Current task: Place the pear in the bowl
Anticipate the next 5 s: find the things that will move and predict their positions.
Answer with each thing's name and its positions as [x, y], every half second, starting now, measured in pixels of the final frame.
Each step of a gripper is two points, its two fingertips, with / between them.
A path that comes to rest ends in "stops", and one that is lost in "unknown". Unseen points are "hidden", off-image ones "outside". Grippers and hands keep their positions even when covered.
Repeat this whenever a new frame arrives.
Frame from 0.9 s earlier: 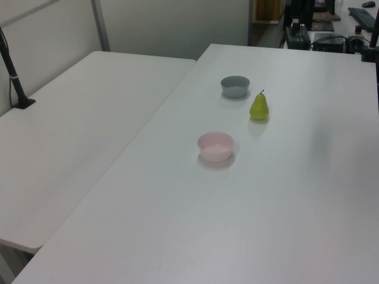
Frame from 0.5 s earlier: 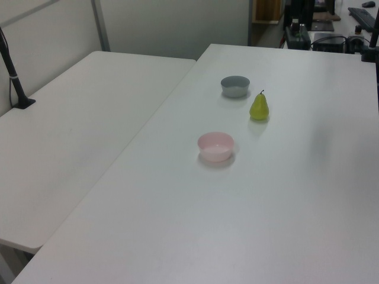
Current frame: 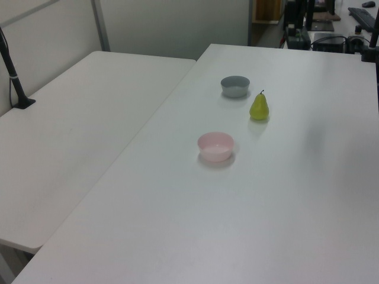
green pear: [259, 107] [259, 107] [259, 107] [259, 107] [259, 107] [257, 100] [249, 91] [226, 102] [214, 126] [216, 141] [217, 144]
gripper: [299, 29]/[291, 37] [276, 56]/[269, 65] [266, 85]/[261, 97] [266, 96]/[263, 109] [265, 102]/[263, 112] [264, 96]/[261, 105] [257, 84]/[254, 93] [234, 96]/[230, 105] [221, 120]/[217, 131] [222, 134]/[219, 146] [225, 109]/[219, 124]

